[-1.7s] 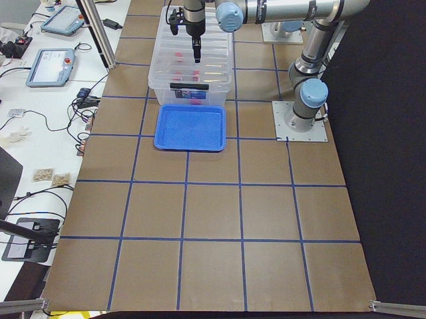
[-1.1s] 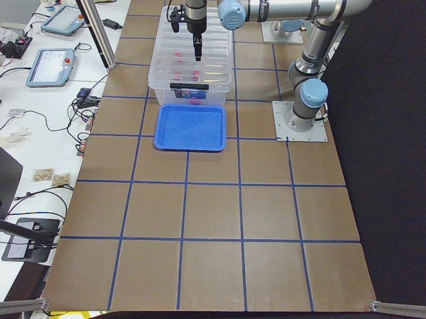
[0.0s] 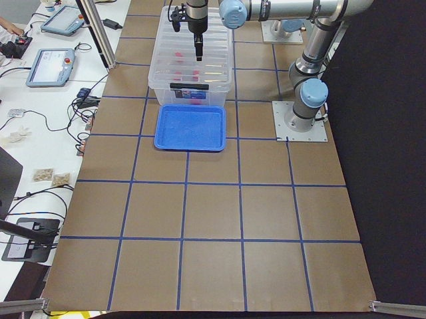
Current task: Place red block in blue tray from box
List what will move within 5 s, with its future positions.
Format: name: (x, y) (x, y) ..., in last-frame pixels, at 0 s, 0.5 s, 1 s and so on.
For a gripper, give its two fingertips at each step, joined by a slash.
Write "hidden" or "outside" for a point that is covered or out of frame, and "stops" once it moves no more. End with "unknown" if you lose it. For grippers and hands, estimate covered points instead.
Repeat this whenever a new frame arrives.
clear plastic box lid: (193, 43) (193, 43) (193, 43) (193, 43) (193, 40) (194, 36) (194, 32) (195, 27) (196, 23) (196, 19) (197, 16)
robot's left gripper: (200, 61)/(199, 47) (200, 63)/(199, 49) (200, 63)/(199, 49) (201, 63)/(200, 49) (201, 63)/(200, 49) (201, 63)/(199, 49) (199, 64)/(198, 50) (196, 66)/(195, 52) (196, 67)/(196, 53) (197, 70)/(196, 57) (199, 75)/(199, 64)
robot's right gripper: outside (194, 10)/(197, 1) (195, 16)/(197, 7) (195, 15)/(196, 6) (196, 13)/(197, 4) (197, 10)/outside (197, 5)/outside (198, 1)/outside outside outside outside

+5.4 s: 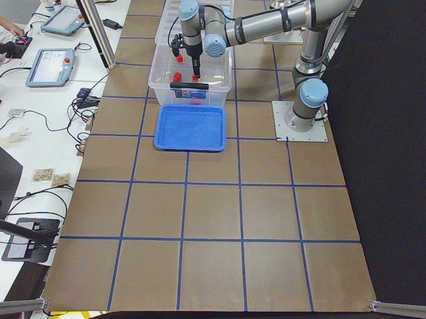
red block: hidden hidden hidden hidden hidden hidden hidden (187, 79) (185, 67) (184, 75) (185, 93)
robot's left gripper: (199, 79)/(199, 68) (201, 84)/(200, 74) (200, 88)/(199, 80) (199, 91)/(198, 83) (199, 94)/(198, 85) (198, 95)/(198, 87) (197, 92)/(196, 89) (191, 80)/(191, 77) (189, 65)/(188, 61) (187, 76)/(186, 72) (194, 101)/(193, 97)

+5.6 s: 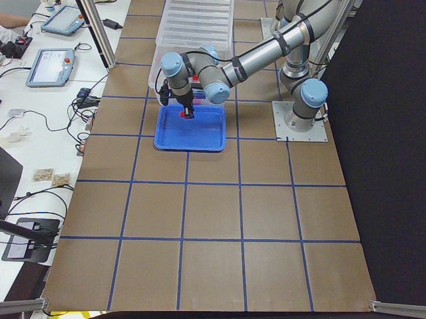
clear plastic box lid: (197, 13) (197, 13) (197, 13) (197, 13) (197, 13) (197, 13) (197, 13) (197, 13) (197, 13) (196, 18) (195, 24)
red block: (185, 114) (188, 122) (191, 129) stops
robot's left gripper: (193, 118)/(193, 113) (194, 127)/(194, 123) (196, 131)/(196, 125) (190, 130)/(190, 114) (184, 102)/(184, 86) (192, 73)/(193, 58) (199, 66)/(200, 52) (203, 65)/(205, 51) stops

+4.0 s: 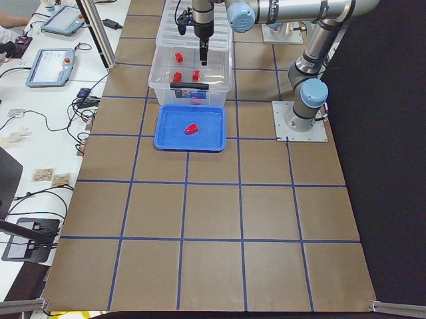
clear plastic box lid: (197, 13) (196, 19) (195, 25) (194, 31) (194, 38) (193, 41) stops
robot's right gripper: outside outside outside (201, 1)/outside (200, 7)/outside (199, 9)/(202, 2) (194, 1)/outside outside outside outside outside

